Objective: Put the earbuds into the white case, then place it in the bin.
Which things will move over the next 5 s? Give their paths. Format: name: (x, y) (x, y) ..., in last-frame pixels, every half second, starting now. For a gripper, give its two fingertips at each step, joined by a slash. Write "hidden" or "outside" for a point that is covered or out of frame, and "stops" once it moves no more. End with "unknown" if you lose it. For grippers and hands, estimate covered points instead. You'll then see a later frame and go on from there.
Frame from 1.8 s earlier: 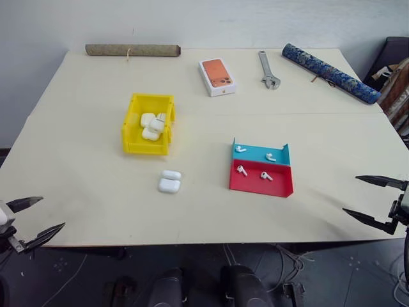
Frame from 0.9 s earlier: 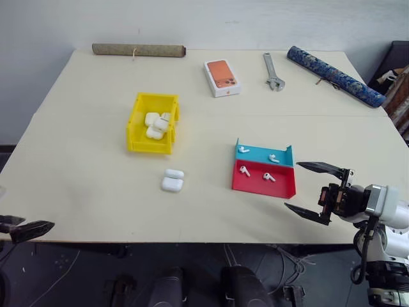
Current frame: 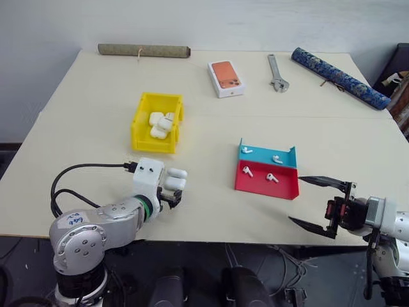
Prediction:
white earbud charging case: (176, 180) (178, 178) (179, 178) (172, 178) (165, 156) (199, 159) (209, 169) (207, 175) (208, 179) stops
left gripper: (161, 191)/(181, 192) (166, 186)/(187, 188) (169, 184)/(190, 186) (163, 184)/(182, 185) (157, 155)/(174, 171) (194, 153)/(209, 178) (204, 162)/(217, 189) (203, 168)/(215, 195) (204, 172)/(216, 198) (203, 173)/(215, 200) (203, 175)/(215, 201)
right gripper: (298, 178)/(288, 217) (303, 175)/(293, 216) (308, 180)/(297, 220) (313, 182)/(302, 222) (314, 183)/(304, 218) (337, 194)/(323, 222) (303, 183)/(296, 198) (282, 176)/(274, 188) (278, 176)/(270, 186) (275, 177)/(268, 184) (275, 177)/(268, 184)

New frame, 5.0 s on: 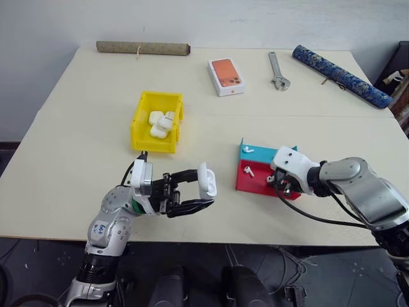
white earbud charging case: (207, 182) (207, 181) (207, 181) (207, 173) (215, 162) (220, 156) (220, 159) (220, 161) (211, 166) (200, 168) (198, 167)
white earbud: (272, 179) (273, 179) (273, 180) (267, 171) (251, 147) (237, 141) (228, 151) (227, 153) (216, 160) (204, 161) (202, 161)
left gripper: (203, 175)/(215, 201) (202, 174)/(214, 201) (202, 174)/(214, 200) (203, 166)/(214, 193) (210, 157)/(220, 184) (215, 152)/(225, 180) (215, 155)/(226, 183) (216, 156)/(226, 184) (207, 161)/(218, 187) (196, 163)/(208, 187) (194, 162)/(206, 185)
right gripper: (275, 177)/(268, 184) (275, 177)/(268, 183) (275, 178)/(268, 183) (268, 167)/(262, 174) (251, 141)/(245, 152) (237, 133)/(232, 146) (228, 143)/(224, 156) (230, 134)/(224, 160) (307, 157)/(291, 186) (342, 160)/(322, 185) (299, 143)/(291, 157)

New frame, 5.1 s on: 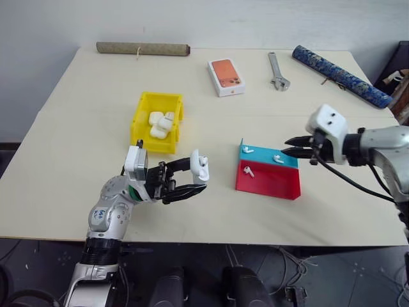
white earbud charging case: (199, 167) (202, 170) (201, 172) (201, 172) (202, 172) (201, 173) (201, 158) (208, 136) (211, 134) (211, 134) (208, 137)
white earbud: (203, 161) (205, 164) (204, 166) (205, 166) (205, 166) (205, 167) (204, 152) (212, 129) (215, 128) (215, 128) (212, 131)
white earbud: (277, 159) (279, 159) (277, 159) (277, 157) (277, 156) (277, 156) (269, 137) (240, 107) (217, 132) (217, 134) (213, 141)
left gripper: (196, 162)/(207, 185) (198, 166)/(210, 189) (197, 168)/(209, 191) (198, 168)/(210, 191) (198, 168)/(210, 191) (198, 169)/(210, 192) (196, 154)/(210, 178) (203, 132)/(218, 157) (206, 131)/(221, 155) (207, 131)/(222, 155) (203, 134)/(218, 158)
right gripper: (284, 143)/(281, 151) (276, 152)/(271, 161) (275, 152)/(272, 159) (277, 153)/(273, 159) (278, 153)/(274, 159) (278, 153)/(274, 158) (268, 134)/(265, 142) (244, 100)/(238, 107) (220, 126)/(215, 133) (220, 128)/(214, 137) (224, 143)/(226, 163)

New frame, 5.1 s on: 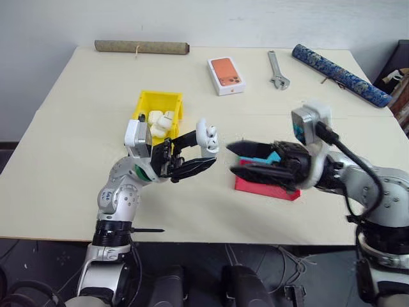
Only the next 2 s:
white earbud charging case: (207, 138) (215, 166) (224, 170) (176, 127) (153, 99)
left gripper: (202, 135)/(217, 159) (212, 156)/(219, 181) (222, 159)/(228, 185) (167, 123)/(184, 138) (144, 99)/(164, 106)
right gripper: (226, 146)/(229, 169) (252, 127)/(247, 145) (220, 164)/(220, 166) (290, 145)/(283, 155) (317, 138)/(287, 166)

